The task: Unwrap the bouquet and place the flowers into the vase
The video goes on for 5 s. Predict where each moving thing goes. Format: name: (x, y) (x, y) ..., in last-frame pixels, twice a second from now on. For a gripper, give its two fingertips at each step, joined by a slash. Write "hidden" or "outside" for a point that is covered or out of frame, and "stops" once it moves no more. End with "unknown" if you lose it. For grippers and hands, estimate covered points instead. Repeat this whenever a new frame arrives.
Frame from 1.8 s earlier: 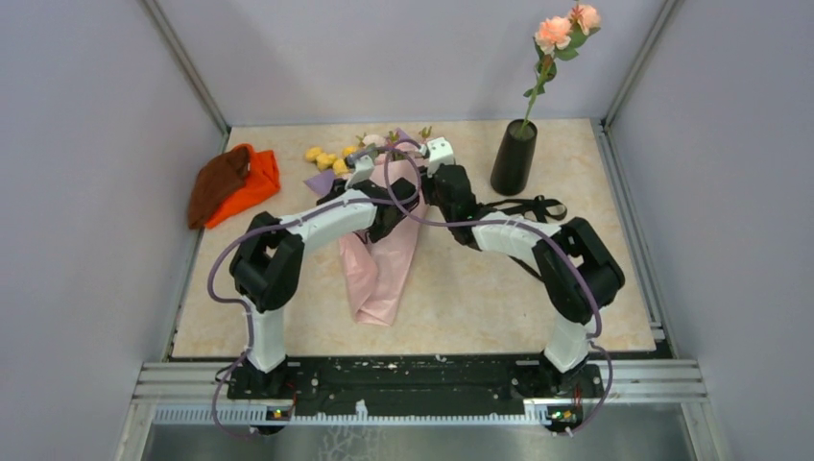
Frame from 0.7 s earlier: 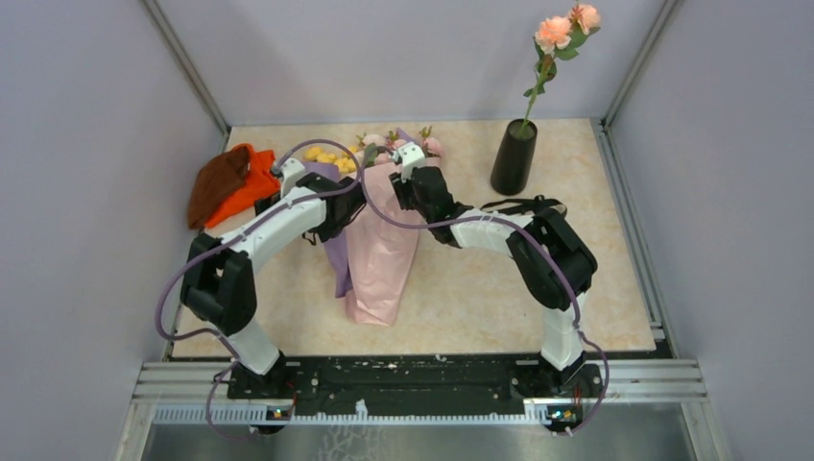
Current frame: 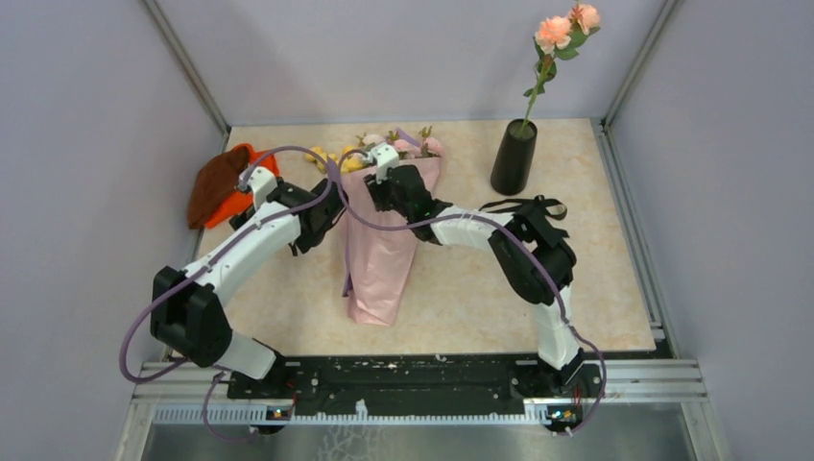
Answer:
pink and purple wrapping paper: (383, 229) (374, 230) (365, 234) (358, 235) (354, 236) (354, 236) (354, 236) (356, 236) (363, 236) (370, 236) (383, 236)
robot's left gripper: (239, 238)/(266, 211) (255, 221)/(287, 197) (278, 211)/(311, 193) (311, 218)/(343, 205) (320, 224)/(348, 210) (343, 218)/(357, 211) (375, 214)/(387, 210) (416, 221)/(435, 218) (452, 233)/(472, 234) (473, 250)/(496, 255) (453, 246)/(480, 255)
robot's right gripper: (369, 191)/(380, 183) (317, 224)/(326, 217) (321, 225)/(329, 219) (367, 188)/(378, 182) (392, 180)/(404, 174) (396, 179)/(408, 173) (408, 170)/(421, 165) (432, 160)/(447, 156) (445, 160)/(460, 155) (453, 155)/(469, 152) (455, 155)/(471, 152)

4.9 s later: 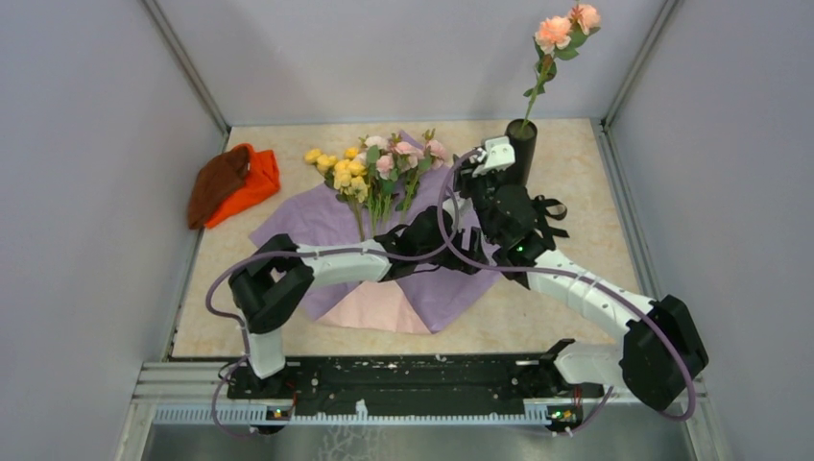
robot's left gripper: (462, 252)/(487, 261) (392, 233)/(424, 237) (355, 228)/(388, 227) (359, 244)/(390, 245) (360, 265)/(389, 266) (339, 274)/(369, 270) (318, 256)/(349, 247) (310, 263)/(339, 252) (312, 263)/(340, 252) (320, 242)/(346, 230) (324, 229)/(349, 217)
robot's right gripper: (456, 154)/(473, 150) (439, 174)/(455, 172) (416, 186)/(431, 183) (413, 197)/(428, 194) (414, 198)/(429, 195) (410, 208)/(425, 205) (394, 217)/(400, 216) (421, 239)/(422, 239) (429, 242)/(429, 242) (421, 223)/(421, 223) (415, 214)/(416, 214)

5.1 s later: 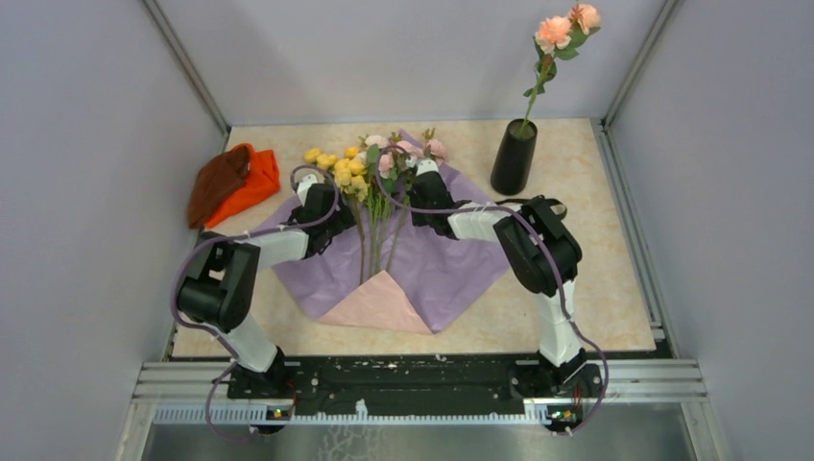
pink and purple wrapping paper: (385, 236) (385, 236) (385, 236) (385, 236) (385, 235) (385, 233) (386, 232) (387, 232) (387, 232) (388, 236) (390, 253)
robot's left gripper: (325, 229)/(350, 217) (332, 237)/(358, 226) (335, 240)/(361, 229) (341, 234)/(366, 224) (346, 226)/(370, 215) (346, 214)/(367, 201) (342, 220)/(364, 208) (332, 234)/(356, 222) (378, 273)/(405, 270) (368, 326)/(393, 324) (369, 352)/(395, 352)
robot's right gripper: (415, 214)/(416, 214) (403, 227)/(409, 225) (392, 227)/(395, 226) (393, 229)/(393, 229) (394, 225)/(394, 224) (393, 217)/(394, 217) (395, 222)/(408, 218) (400, 221)/(413, 217) (406, 216)/(420, 212) (406, 210)/(420, 206) (404, 207)/(419, 204)

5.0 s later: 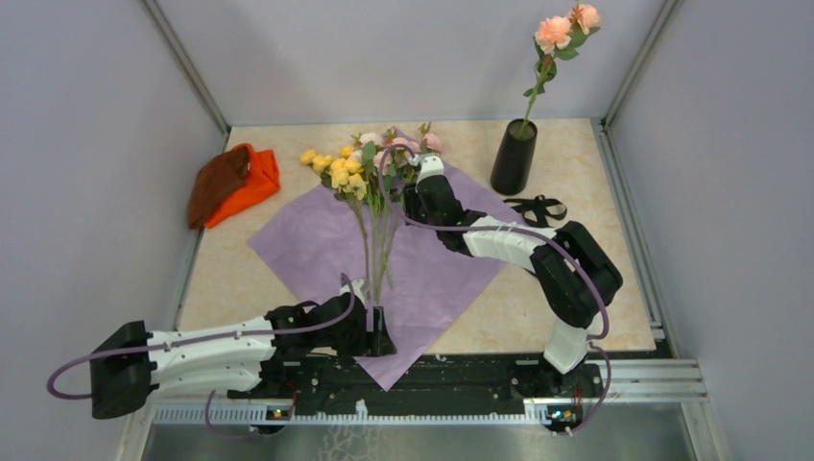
pale blush flower stem: (374, 201) (374, 201) (374, 201) (372, 202) (370, 202) (369, 202) (377, 199) (385, 197) (388, 195) (396, 178) (405, 174)
yellow flower stem: (347, 210) (347, 210) (347, 210) (343, 213) (336, 218) (331, 223) stops
robot's left gripper: (369, 352)/(395, 352) (356, 322)/(385, 321) (326, 261)/(357, 251) (314, 255)/(344, 240) (314, 255)/(343, 240) (318, 256)/(347, 241) (349, 231)/(372, 218) (376, 210)/(385, 196) (392, 197)/(392, 197) (396, 193)/(396, 193) (403, 212)/(403, 212)
robot's right gripper: (404, 207)/(419, 204) (395, 200)/(409, 197) (384, 206)/(395, 203) (372, 222)/(380, 218) (377, 224)/(377, 224) (377, 217)/(377, 217) (385, 196)/(385, 196) (396, 213)/(397, 212) (395, 210)/(396, 209) (393, 202)/(407, 196) (389, 181)/(401, 176)

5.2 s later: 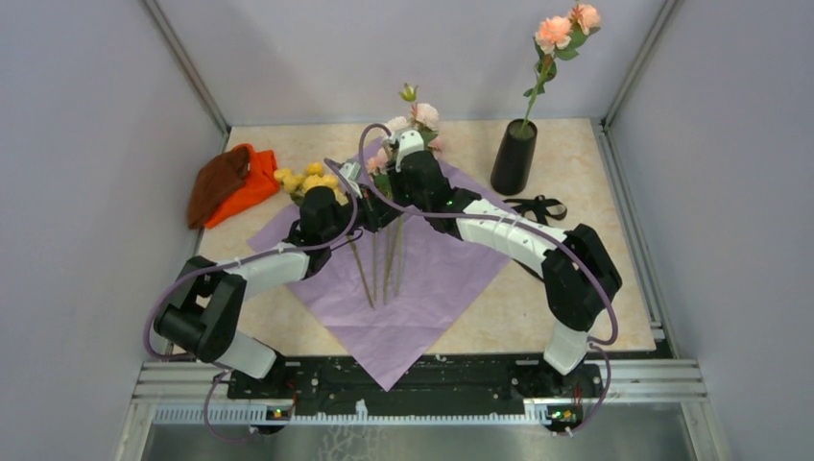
pale blush flower stem: (410, 176) (402, 168) (434, 122) (485, 53) (502, 45) (516, 45) (525, 40) (521, 43) (514, 65) (512, 80) (511, 86)
robot's left gripper: (403, 208)/(403, 208) (392, 208)/(411, 213) (393, 215)/(412, 220) (394, 221)/(413, 225) (394, 223)/(413, 227) (393, 222)/(412, 226) (394, 224)/(413, 227) (393, 225)/(412, 229) stops
robot's right gripper: (390, 186)/(398, 183) (396, 180)/(398, 180) (423, 138)/(424, 138) (479, 33)/(481, 32) (506, 17)/(508, 17) (514, 26)/(516, 26) (519, 21)/(521, 21) (519, 15)/(521, 15) (503, 61)/(509, 59) (501, 66)/(523, 61) (514, 53)/(537, 50)

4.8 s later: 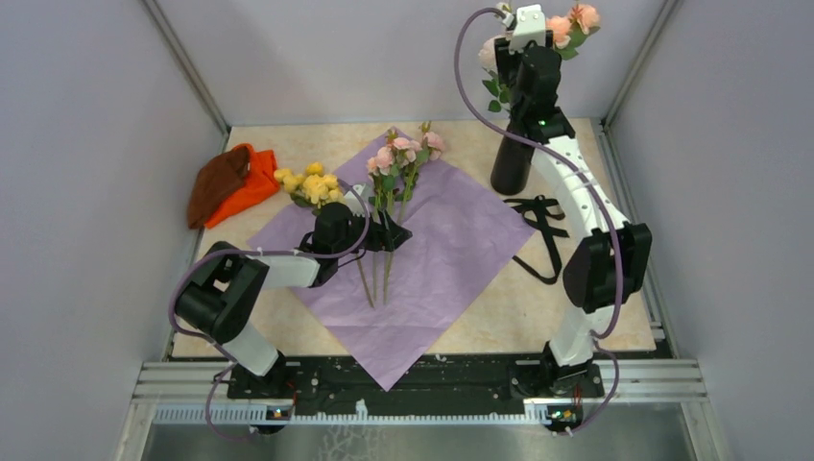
pink flower stem: (394, 206) (394, 206) (394, 206) (394, 206) (394, 206) (391, 207) (382, 205) (387, 181) (425, 116) (513, 55) (537, 51)
robot's left gripper: (393, 231)/(412, 234) (383, 197)/(411, 192) (343, 224)/(375, 217) (318, 232)/(351, 222) (317, 233)/(350, 223) (320, 235)/(353, 227) (322, 238)/(354, 229) (323, 242)/(355, 234) (329, 240)/(361, 232) (334, 244)/(366, 237) (335, 246)/(366, 238)
robot's right gripper: (511, 53)/(535, 49) (479, 70)/(498, 66) (437, 130)/(456, 126) (394, 190)/(408, 186) (384, 216)/(394, 212) (386, 223)/(391, 221) (385, 218)/(386, 218) (387, 198)/(388, 198) (428, 117)/(429, 117) (520, 44)/(521, 44) (531, 42)/(532, 42)

